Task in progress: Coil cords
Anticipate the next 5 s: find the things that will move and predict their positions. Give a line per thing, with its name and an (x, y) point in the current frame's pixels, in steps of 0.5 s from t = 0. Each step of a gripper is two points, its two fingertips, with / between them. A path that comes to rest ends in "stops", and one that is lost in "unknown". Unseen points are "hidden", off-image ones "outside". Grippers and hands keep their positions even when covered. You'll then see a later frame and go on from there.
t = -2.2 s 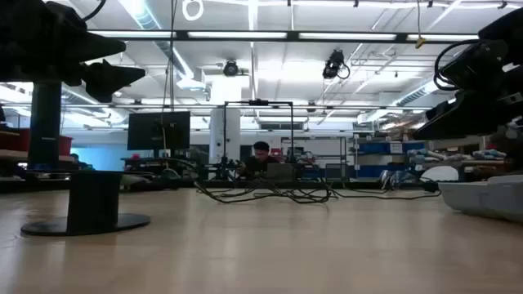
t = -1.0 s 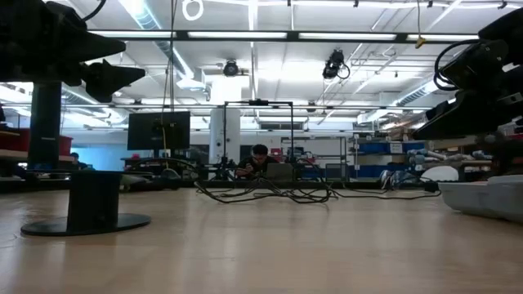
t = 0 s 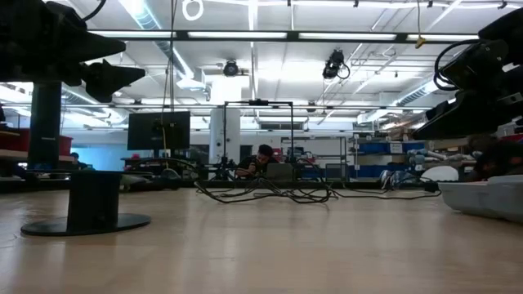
robot's left gripper: (144, 73)/(125, 48) (144, 73)/(125, 48) (144, 73)/(125, 47) (144, 73)/(125, 48) (144, 73)/(125, 48) (144, 73)/(125, 48) (142, 42)/(120, 5) (137, 26)/outside (148, 76)/(147, 38) (157, 104)/(160, 66) (160, 120)/(163, 85)

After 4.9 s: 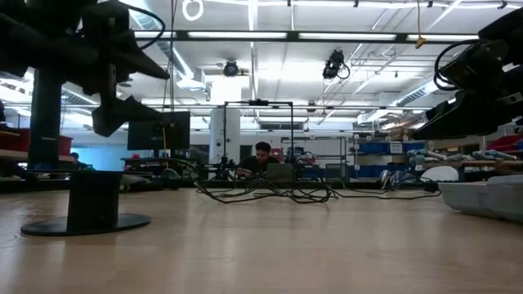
black spool: (90, 201) (90, 201) (90, 201) (90, 201) (90, 201) (99, 195) (153, 173) (188, 162) (203, 143) (215, 121) (226, 138)
robot's left gripper: (163, 117)/(167, 79) (123, 133)/(124, 99) (79, 151)/(85, 106) (57, 189)/(70, 141) (62, 191)/(74, 154) (86, 162)/(87, 160) (136, 142)/(136, 142) (176, 148)/(176, 148) (193, 123)/(193, 123) (206, 111)/(206, 111) (218, 132)/(218, 132)
robot's right gripper: (418, 135)/(413, 136) (418, 135)/(413, 136) (418, 135)/(413, 136) (418, 135)/(413, 136) (418, 135)/(413, 136) (418, 135)/(413, 136) (418, 135)/(413, 136) (418, 135)/(413, 136) (418, 135)/(413, 136) (418, 135)/(413, 136) (404, 99)/(400, 102)

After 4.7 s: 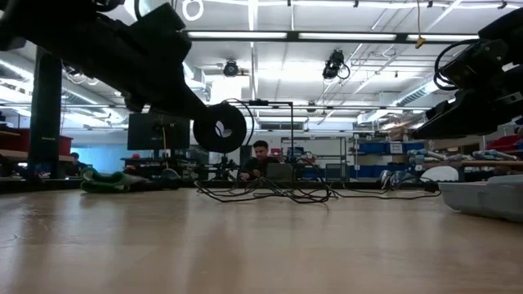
black spool: (220, 128) (231, 146) (243, 144) (248, 142) (251, 140) (251, 138) (252, 136) (251, 134) (247, 125) (242, 119) (226, 143)
robot's left gripper: (212, 118)/(212, 118) (225, 135)/(225, 135) (231, 135)/(231, 135) (237, 132)/(237, 132) (238, 131)/(238, 131) (242, 122)/(242, 122) (241, 124)/(241, 122) (221, 116)/(220, 114) (229, 118)/(228, 115) (230, 115)/(230, 115) (209, 139)/(209, 139)
robot's right gripper: (416, 130)/(411, 131) (395, 90)/(392, 93) (369, 103)/(368, 104) (291, 116)/(292, 116) (258, 127)/(260, 127) (261, 132)/(261, 132) (261, 132)/(261, 132) (260, 129)/(260, 129) (254, 119)/(254, 119) (252, 114)/(251, 114) (295, 101)/(295, 102)

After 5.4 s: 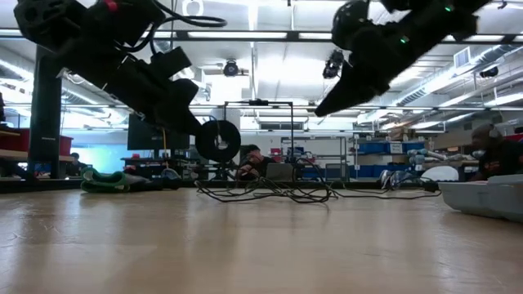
black spool: (218, 141) (209, 126) (206, 118) (208, 112) (213, 105) (215, 100) (218, 95) (220, 90) (221, 88) (220, 93) (212, 109)
robot's left gripper: (205, 134)/(205, 134) (194, 115)/(194, 115) (195, 112)/(195, 112) (198, 107)/(198, 107) (202, 101)/(202, 101) (206, 93)/(206, 93) (210, 84)/(210, 84) (209, 86)/(209, 86) (210, 86)/(210, 86) (212, 82)/(212, 82) (197, 110)/(197, 110)
robot's right gripper: (316, 115)/(316, 115) (243, 141)/(245, 141) (188, 158)/(196, 154) (188, 168)/(194, 167) (190, 169)/(194, 167) (190, 168)/(193, 167) (187, 173)/(191, 171) (184, 167)/(188, 165) (184, 161)/(188, 159) (187, 165)/(188, 165) (215, 143)/(215, 143)

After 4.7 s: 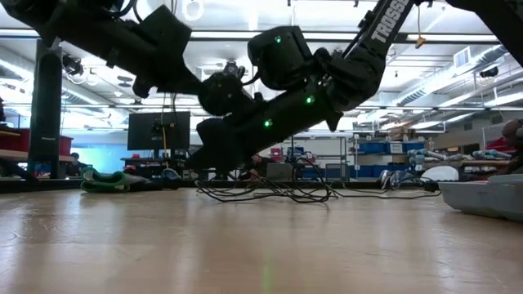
black spool: (219, 95) (208, 118) (213, 112) (211, 109) (195, 129) (198, 115) (203, 101) (208, 90) (213, 85) stops
robot's left gripper: (206, 95)/(206, 95) (192, 119)/(192, 119) (201, 109)/(201, 109) (200, 106)/(200, 106) (178, 132)/(178, 132) (185, 114)/(185, 114) (196, 90)/(196, 90) (199, 85)/(199, 85) (199, 85)/(199, 85) (203, 84)/(203, 84) (204, 84)/(204, 84)
robot's right gripper: (189, 162)/(190, 162) (237, 124)/(237, 124) (277, 152)/(277, 152) (223, 185)/(225, 185) (223, 156)/(228, 155) (218, 143)/(223, 142) (215, 140)/(219, 141) (213, 130)/(218, 132) (227, 148)/(229, 151) (252, 177)/(254, 178) (250, 149)/(251, 149)

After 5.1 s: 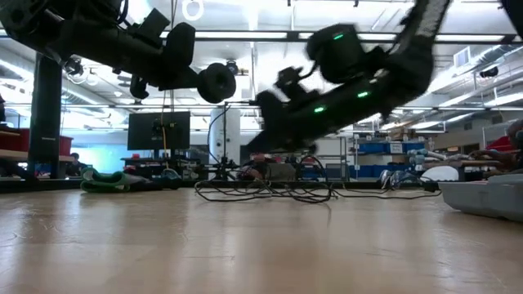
black spool: (217, 83) (217, 83) (218, 78) (218, 77) (217, 87) (215, 98) (224, 85) (231, 75) (231, 71) (228, 77) (224, 100)
robot's left gripper: (204, 83)/(204, 83) (205, 84)/(205, 84) (206, 79)/(206, 79) (206, 78)/(206, 78) (202, 94)/(202, 94) (203, 95)/(203, 95) (211, 69)/(211, 69) (218, 85)/(218, 85) (219, 70)/(219, 70) (216, 86)/(216, 86) (211, 104)/(211, 104)
robot's right gripper: (235, 153)/(236, 153) (208, 150)/(216, 150) (205, 151)/(211, 153) (205, 151)/(205, 151) (188, 128)/(188, 128) (202, 110)/(202, 110) (205, 114)/(205, 114) (200, 101)/(200, 101) (206, 114)/(206, 114) (200, 98)/(200, 98) (209, 91)/(209, 91)

